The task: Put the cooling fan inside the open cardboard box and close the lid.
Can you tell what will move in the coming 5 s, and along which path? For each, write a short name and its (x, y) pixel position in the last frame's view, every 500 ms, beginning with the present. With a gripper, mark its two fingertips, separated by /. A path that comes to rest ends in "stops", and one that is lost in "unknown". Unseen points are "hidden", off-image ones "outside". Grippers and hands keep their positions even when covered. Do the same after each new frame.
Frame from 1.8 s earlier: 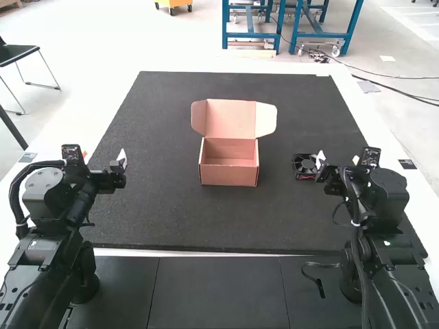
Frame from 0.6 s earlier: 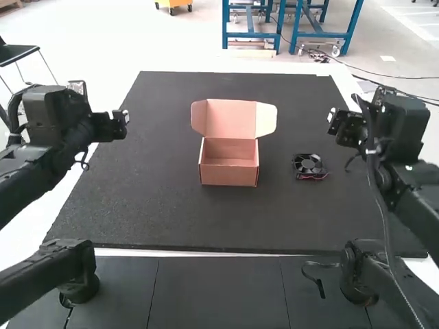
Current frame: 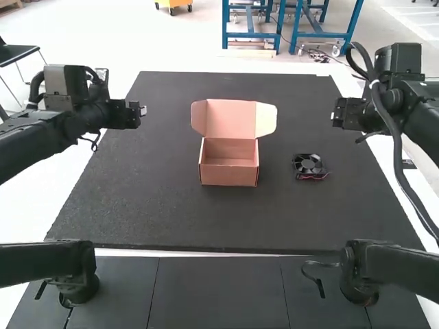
robot's left gripper: (112, 110)/(143, 110) (156, 111)/(183, 115) (155, 123)/(182, 129) (151, 119)/(179, 125) (151, 118)/(179, 123) (151, 113)/(179, 117) (151, 115)/(178, 118) (150, 113)/(178, 116) stops
robot's right gripper: (338, 120)/(374, 122) (327, 124)/(358, 127) (327, 129)/(356, 132) (331, 143)/(359, 144) (326, 160)/(353, 159) (322, 168)/(348, 168) (322, 158)/(347, 157) (320, 160)/(345, 160) (320, 168)/(345, 169) (323, 170)/(339, 171) (323, 169)/(323, 169)

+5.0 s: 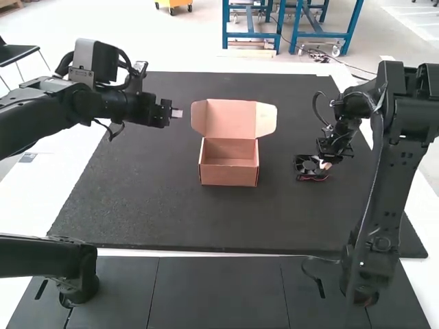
black cooling fan: (310, 168) (310, 151) (309, 134) (299, 122) (250, 136) (235, 150) (228, 146) (233, 145) (230, 144) (226, 147) (229, 154)
robot's left gripper: (150, 110)/(178, 113) (150, 124)/(177, 127) (146, 135)/(174, 140) (146, 134)/(174, 139) (147, 131)/(174, 136) (147, 130)/(174, 136) (147, 129)/(173, 140) (147, 129)/(173, 142) (148, 127)/(173, 140) (148, 127)/(173, 140) (146, 124)/(172, 137)
robot's right gripper: (323, 169)/(323, 169) (321, 158)/(321, 158) (327, 127)/(327, 127) (319, 124)/(319, 124) (269, 139)/(269, 139) (252, 156)/(252, 156) (244, 146)/(244, 146) (248, 144)/(248, 144) (245, 144)/(245, 144) (241, 146)/(241, 146) (243, 152)/(243, 152)

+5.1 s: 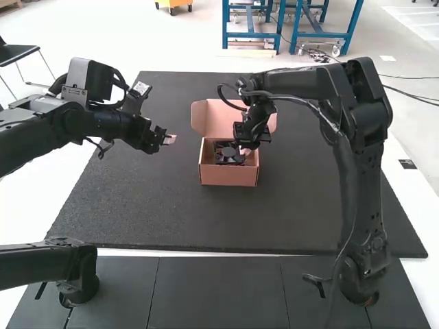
black cooling fan: (229, 155) (228, 162) stops
robot's left gripper: (146, 124)/(172, 137) (146, 124)/(172, 137) (145, 119)/(172, 130) (149, 110)/(177, 118) (150, 114)/(178, 120) (153, 109)/(181, 115) (154, 110)/(182, 115) (154, 109)/(181, 113) (164, 108)/(190, 112) (166, 108)/(192, 112) (168, 108)/(194, 113)
robot's right gripper: (243, 154)/(243, 154) (240, 155)/(245, 155) (229, 139)/(250, 139) (240, 111)/(260, 107) (266, 115)/(287, 110) (263, 117)/(283, 112) (267, 117)/(287, 113) (265, 118)/(285, 114) (265, 113)/(281, 110) (268, 114)/(277, 112) (270, 109)/(276, 109)

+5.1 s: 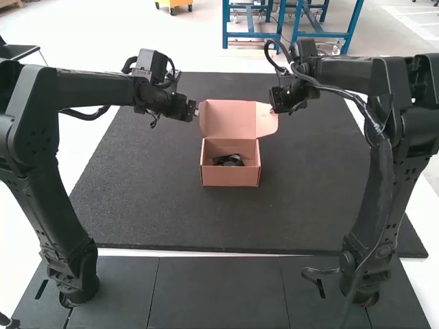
robot's left gripper: (168, 108)/(194, 113) (171, 109)/(197, 113) (172, 110)/(198, 114) (171, 111)/(197, 115) (171, 114)/(197, 118) (168, 105)/(195, 109) (157, 114)/(185, 117) (145, 102)/(174, 103) (152, 118)/(180, 121) (168, 120)/(196, 124) (170, 122)/(197, 126)
robot's right gripper: (271, 109)/(275, 109) (271, 108)/(271, 108) (265, 107)/(265, 107) (260, 108)/(260, 108) (255, 114)/(255, 114) (255, 124)/(255, 124) (255, 125)/(255, 125) (255, 126)/(255, 126) (255, 126)/(255, 126) (255, 126)/(255, 126) (256, 130)/(256, 130)

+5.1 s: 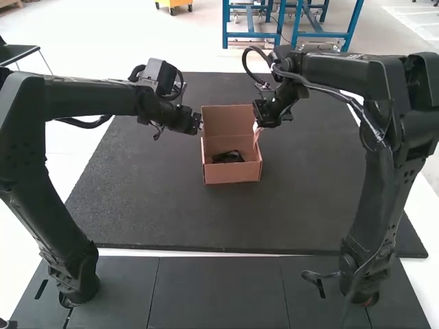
cardboard box with hinged lid: (231, 144) (231, 146) (232, 150) (233, 151) (233, 151) (233, 151) (233, 153) (232, 157) stops
robot's left gripper: (171, 122)/(198, 126) (174, 126)/(201, 130) (171, 135)/(198, 140) (153, 134)/(181, 139) (152, 112)/(181, 116) (169, 102)/(197, 107) (179, 108)/(206, 114) (184, 117)/(211, 124) (184, 133)/(210, 140) (185, 146)/(211, 153) (186, 149)/(211, 156)
robot's right gripper: (256, 130)/(256, 130) (257, 132)/(257, 132) (260, 144)/(260, 144) (255, 149)/(268, 147) (251, 120)/(275, 115) (262, 118)/(287, 113) (271, 122)/(297, 115) (270, 119)/(295, 112) (267, 120)/(293, 114) stops

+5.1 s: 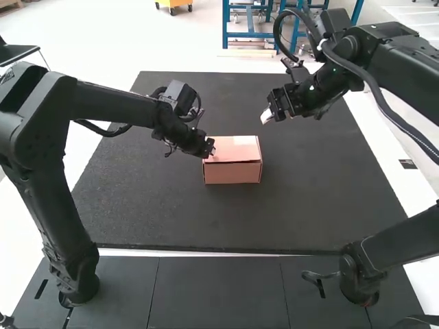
robot's left gripper: (186, 146)/(211, 152) (176, 130)/(204, 136) (143, 117)/(173, 120) (126, 129)/(156, 135) (108, 126)/(141, 132) (104, 136)/(138, 144) (107, 154)/(139, 161) (102, 154)/(135, 160) stops
robot's right gripper: (266, 120)/(291, 113) (268, 118)/(294, 111) (274, 107)/(303, 103) (299, 125)/(331, 125) (327, 119)/(362, 119) (320, 150)/(354, 149) (314, 159)/(346, 158) (323, 158)/(356, 159) (328, 158)/(361, 160) stops

